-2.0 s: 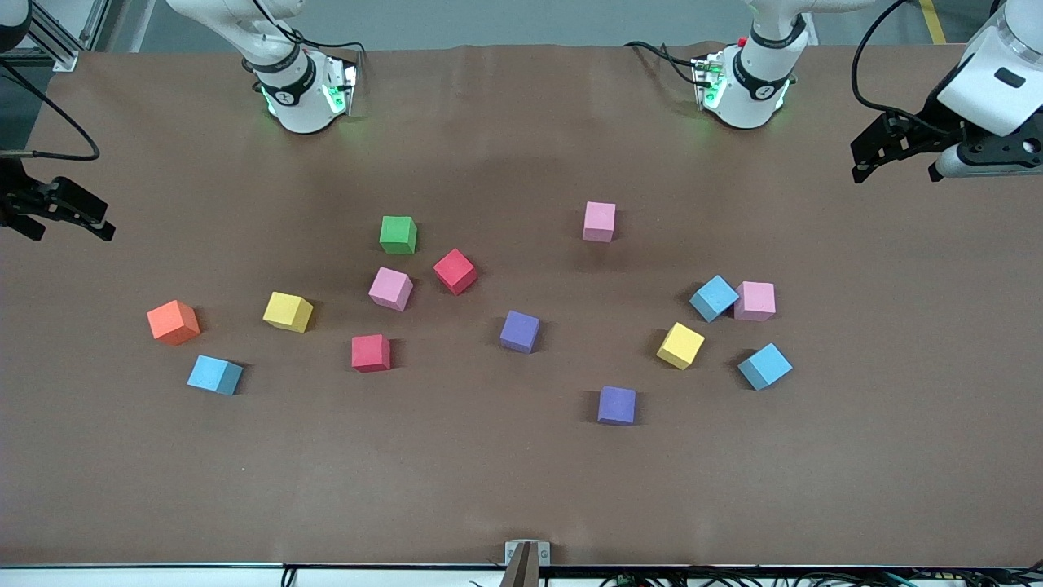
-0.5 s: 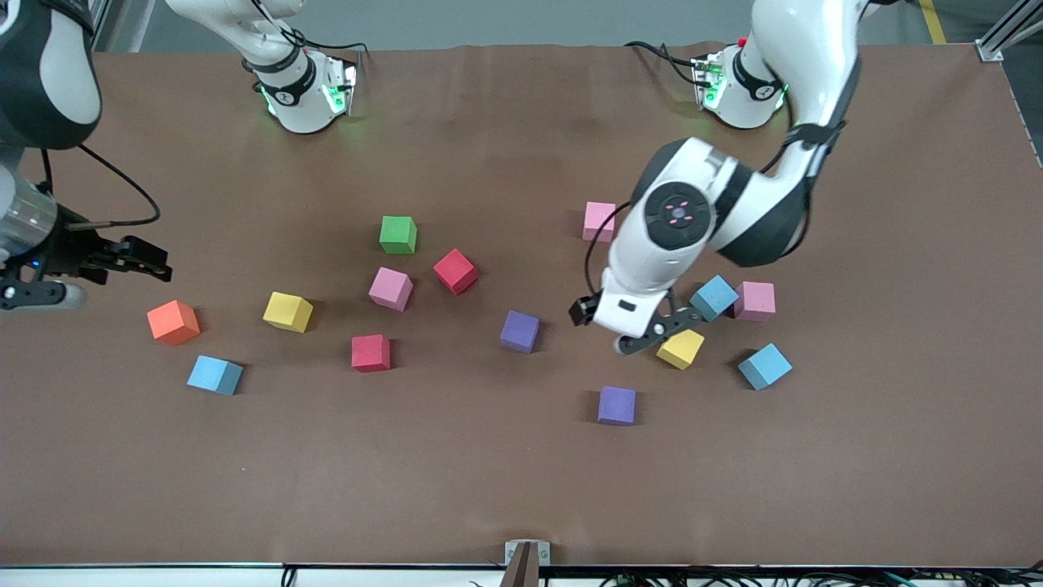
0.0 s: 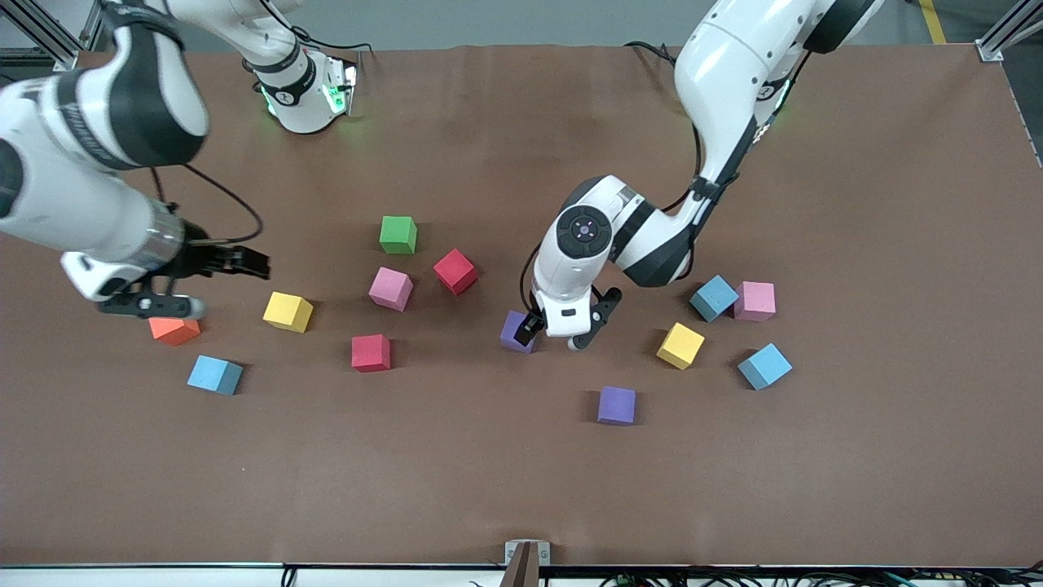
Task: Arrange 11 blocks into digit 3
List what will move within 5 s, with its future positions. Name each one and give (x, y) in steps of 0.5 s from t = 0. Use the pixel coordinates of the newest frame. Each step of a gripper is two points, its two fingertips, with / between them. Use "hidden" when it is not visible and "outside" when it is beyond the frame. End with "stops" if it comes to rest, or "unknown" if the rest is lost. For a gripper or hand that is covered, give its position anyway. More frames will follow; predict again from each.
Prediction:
purple block: (520, 331) (520, 331) hidden hidden hidden hidden hidden hidden hidden hidden (528, 225)
red block: (455, 271) (455, 271) (455, 271) (455, 271) (455, 271) (455, 271) (458, 271) (451, 280) (423, 289) stops
robot's left gripper: (527, 338)/(553, 303) (522, 345)/(539, 308) (514, 345)/(531, 316) (517, 318)/(536, 303) (522, 255)/(546, 248) (524, 235)/(548, 236) (513, 225)/(537, 229) (513, 228)/(537, 230) (515, 229)/(538, 232) (510, 229)/(544, 231) (523, 223)/(568, 221)
robot's right gripper: (215, 271)/(268, 274) (306, 272)/(354, 283) (411, 252)/(450, 273) (428, 255)/(462, 279) (432, 256)/(465, 280) (436, 258)/(465, 281) (448, 260)/(465, 276) (443, 270)/(458, 288) (418, 283)/(434, 301) stops

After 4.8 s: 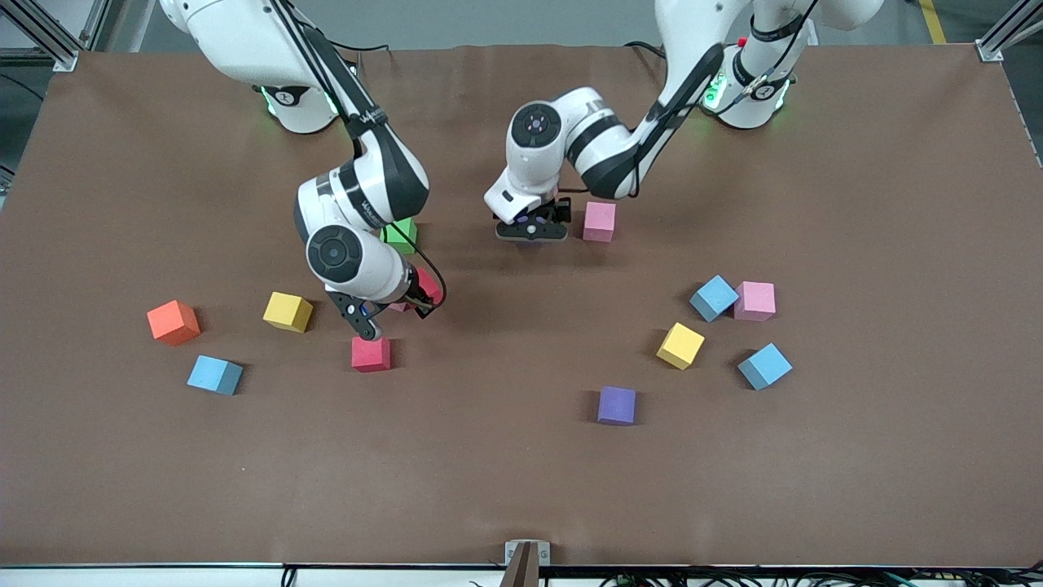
red block: (419, 289) (427, 274) (435, 260) (456, 238) (471, 237) (479, 235) (487, 232) (491, 228) stops
pink block: (598, 222) (598, 222) (598, 222) hidden hidden hidden (580, 230) (574, 231) (566, 232) (562, 230) (559, 227)
robot's left gripper: (510, 224)/(552, 225) (561, 224)/(606, 220) (580, 223)/(622, 224) (580, 226)/(619, 228) (587, 234)/(612, 233) (575, 240)/(594, 228) (581, 243)/(590, 223) (579, 247)/(580, 225) (571, 243)/(571, 222) stops
robot's right gripper: (412, 281)/(428, 301) (430, 262)/(442, 285) (429, 248)/(440, 271) (456, 227)/(463, 250) (468, 224)/(472, 247) (478, 227)/(481, 249) (486, 218)/(489, 241) (488, 216)/(490, 238) stops

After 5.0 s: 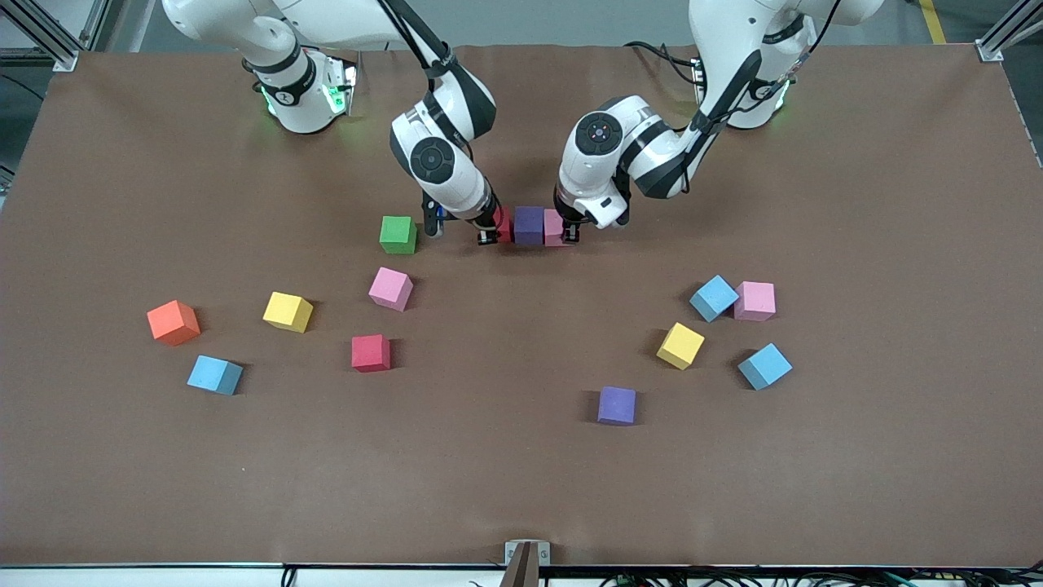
robot's left gripper: (565, 238)/(565, 217) (563, 240)/(564, 219) (562, 242)/(563, 212) (555, 237)/(558, 200) (568, 252)/(576, 210) (627, 335)/(640, 290) (640, 406)/(658, 364) (639, 433)/(644, 388) (636, 430)/(633, 385) (627, 430)/(624, 386) (619, 424)/(620, 397)
robot's right gripper: (494, 212)/(496, 234) (496, 209)/(498, 231) (498, 210)/(499, 232) (498, 208)/(499, 235) (497, 201)/(499, 240) (489, 192)/(491, 234) (399, 234)/(419, 275) (337, 291)/(376, 311) (347, 293)/(391, 303) (364, 286)/(405, 293) (365, 284)/(405, 291)

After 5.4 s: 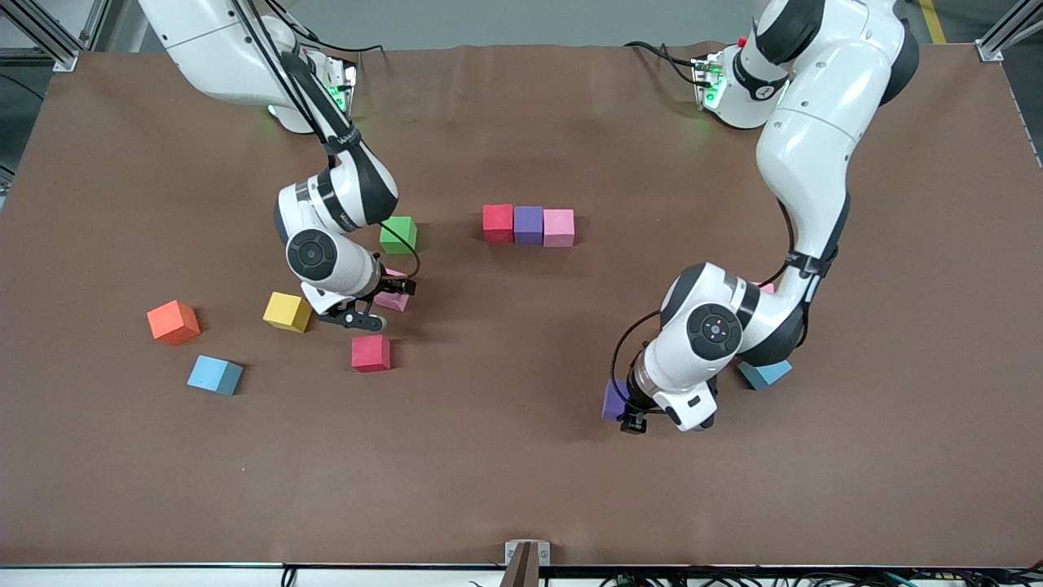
purple block: (621, 401) (603, 374) (596, 364) (593, 357) (603, 349) (613, 341) (618, 335) stops
pink block: (389, 289) (390, 289) (406, 295) (426, 303) (462, 283) (486, 270) (490, 266) (495, 260) stops
robot's left gripper: (623, 420)/(627, 392) (602, 396)/(615, 370) (588, 387)/(603, 363) (591, 377)/(610, 355) (605, 369)/(627, 349) (609, 360)/(632, 342) (609, 353)/(633, 335) stops
robot's right gripper: (366, 282)/(405, 289) (372, 282)/(406, 288) (382, 284)/(405, 288) (414, 295)/(437, 296) (467, 281)/(490, 279) (472, 269)/(496, 265) (476, 265)/(499, 262) (484, 257)/(506, 254) stops

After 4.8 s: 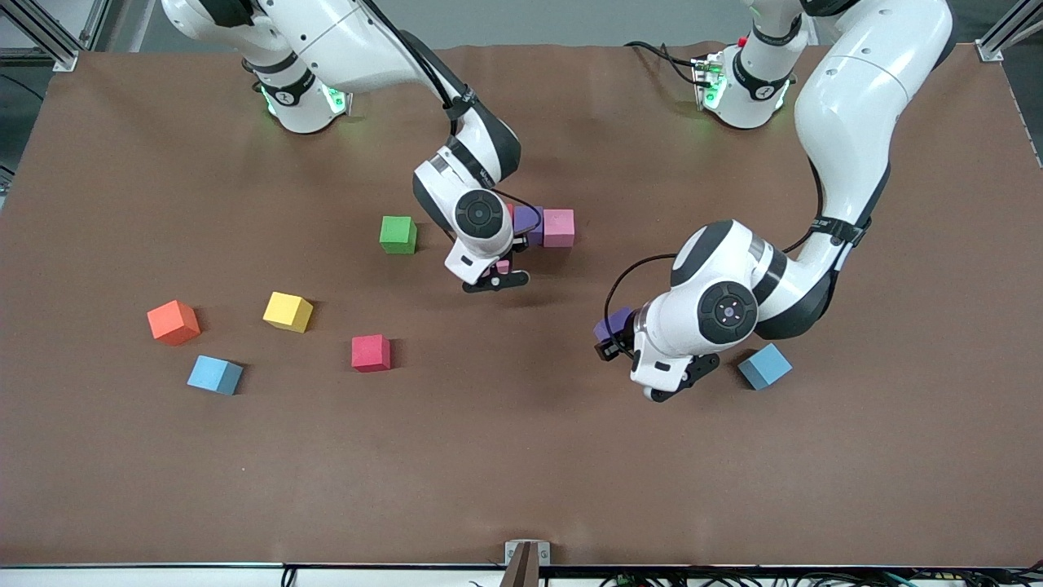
robot's right gripper: (484, 255)/(507, 251) (487, 252)/(510, 248) (487, 251)/(509, 247) (478, 252)/(517, 246) (450, 280)/(494, 278) (373, 343)/(418, 347) (316, 385)/(361, 378) (331, 382)/(376, 373) (339, 371)/(382, 360) (351, 360)/(393, 348) (360, 357)/(389, 349)

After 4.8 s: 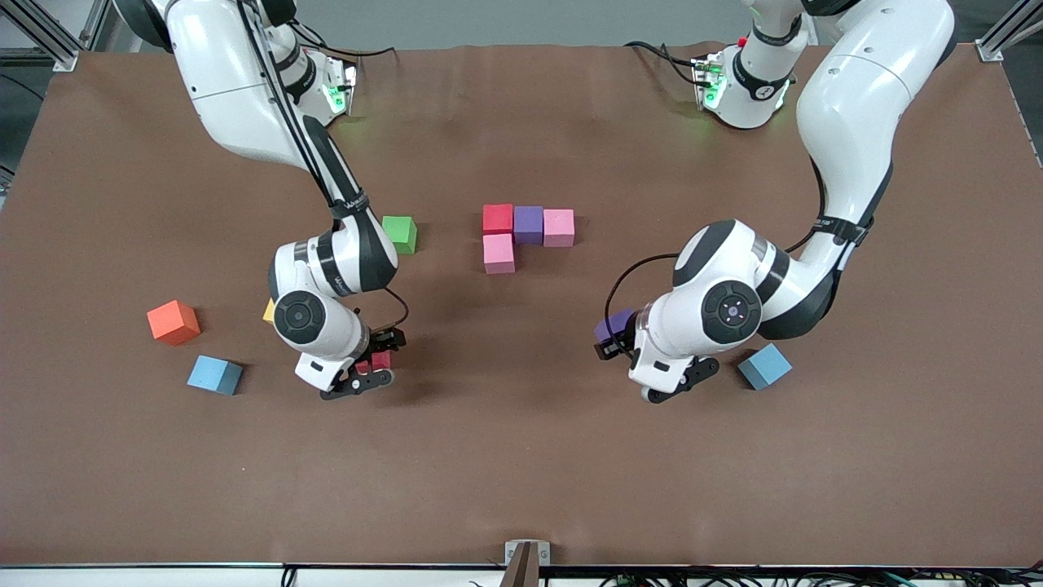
red block: (372, 355) (378, 356) (433, 333) (478, 311) (494, 295) (497, 289) stops
robot's right gripper: (353, 359)/(394, 347) (362, 359)/(386, 352) (417, 349)/(441, 341) (471, 311)/(495, 304) (483, 298)/(507, 293) (485, 289)/(508, 286) (484, 286)/(508, 283) (489, 284)/(512, 281) (489, 284)/(512, 281) (486, 284)/(514, 280) (478, 288)/(520, 282)

